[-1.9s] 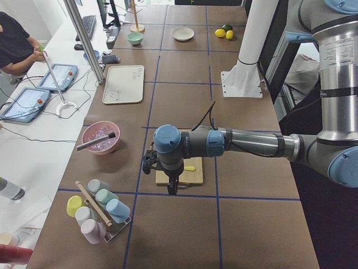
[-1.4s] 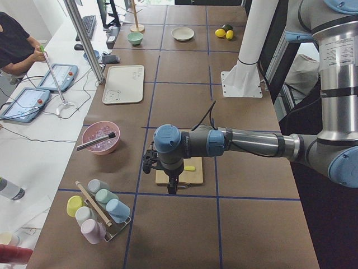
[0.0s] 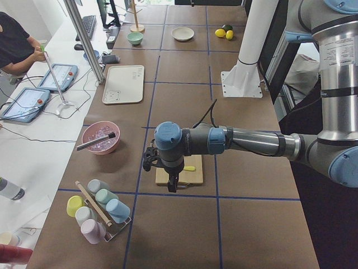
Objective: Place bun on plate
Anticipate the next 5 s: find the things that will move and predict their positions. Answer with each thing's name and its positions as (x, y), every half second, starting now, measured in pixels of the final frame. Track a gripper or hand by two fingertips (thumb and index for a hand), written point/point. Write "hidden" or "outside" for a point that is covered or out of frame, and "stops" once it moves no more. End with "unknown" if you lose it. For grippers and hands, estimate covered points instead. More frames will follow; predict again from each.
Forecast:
cream round plate: (183, 34) (183, 34) (183, 34) (183, 34) (183, 34) (183, 34) (183, 35) (182, 40) (180, 54) (178, 68) (177, 78)
robot's left gripper: (175, 188)/(178, 168) (176, 189)/(179, 169) (177, 189)/(180, 169) (177, 189)/(180, 169) (177, 189)/(180, 169) (177, 189)/(180, 169) (177, 189)/(180, 169) (181, 188)/(184, 168) (183, 186)/(187, 166) stops
robot's right gripper: (194, 7)/(192, 3) (188, 13)/(188, 10) (186, 20)/(187, 16) (185, 26)/(185, 22) (183, 29)/(183, 25) (183, 30)/(183, 27) (183, 30)/(184, 29) (183, 30)/(183, 30) (177, 38)/(177, 38) (180, 62)/(180, 62) (181, 72)/(182, 72)

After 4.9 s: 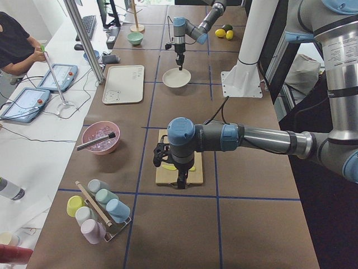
robot's left gripper: (183, 185)/(187, 165) (182, 182)/(186, 163) (182, 181)/(186, 162) (180, 180)/(184, 161) (172, 177)/(178, 159) (168, 158)/(176, 143) (165, 142)/(175, 130) (169, 137)/(178, 127) (170, 137)/(179, 127) (170, 140)/(178, 130) (173, 140)/(180, 131)
robot's right gripper: (181, 71)/(181, 71) (182, 72)/(182, 72) (182, 72)/(182, 72) (179, 70)/(182, 67) (168, 45)/(174, 43) (172, 26)/(176, 24) (177, 23)/(180, 20) stops

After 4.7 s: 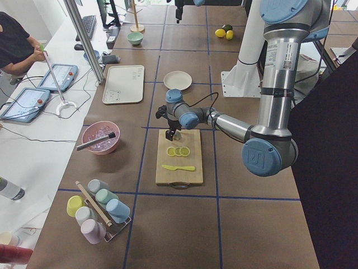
small white bun: (177, 135) (177, 133) (177, 131) (178, 114) (180, 89) (184, 74) (182, 76) (180, 78) stops
hand on the right: (39, 48)/(42, 51) (39, 48)/(42, 51) (39, 48)/(42, 51) (39, 48)/(42, 51) (39, 48)/(42, 51) (39, 48)/(42, 51) (39, 48)/(42, 51) (39, 48)/(42, 51) (39, 48)/(42, 51) (25, 34)/(27, 34) (9, 19)/(10, 15)
robot's left gripper: (171, 140)/(179, 131) (173, 140)/(180, 132) (175, 137)/(178, 133) (175, 119)/(176, 117) (184, 87)/(185, 85) (186, 77)/(186, 75) (181, 80)/(182, 78) (180, 82)/(180, 80) (179, 83)/(180, 79) (179, 84)/(180, 76) (178, 79)/(180, 70)

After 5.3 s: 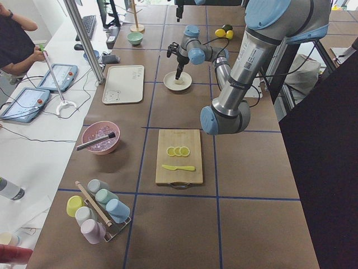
hand on the right: (1, 11)/(1, 4) (1, 10)/(0, 4) (1, 10)/(0, 4) (1, 10)/(0, 4) (1, 10)/(0, 4) (20, 28)/(21, 27) (40, 47)/(44, 49) stops
robot's left gripper: (177, 80)/(180, 70) (170, 98)/(175, 88) (155, 133)/(165, 121) (149, 176)/(159, 158) (154, 195)/(161, 176) (155, 196)/(161, 176) (155, 196)/(161, 176) (153, 197)/(160, 177) (156, 204)/(161, 183) (159, 208)/(165, 187) (158, 207)/(164, 186)
robot's right gripper: (179, 22)/(181, 19) (180, 16)/(182, 12) (185, 10)/(186, 7) (190, 9)/(190, 5) (192, 8)/(191, 5) (194, 11)/(192, 6) (194, 6)/(191, 1) (193, 4)/outside (193, 4)/outside stops

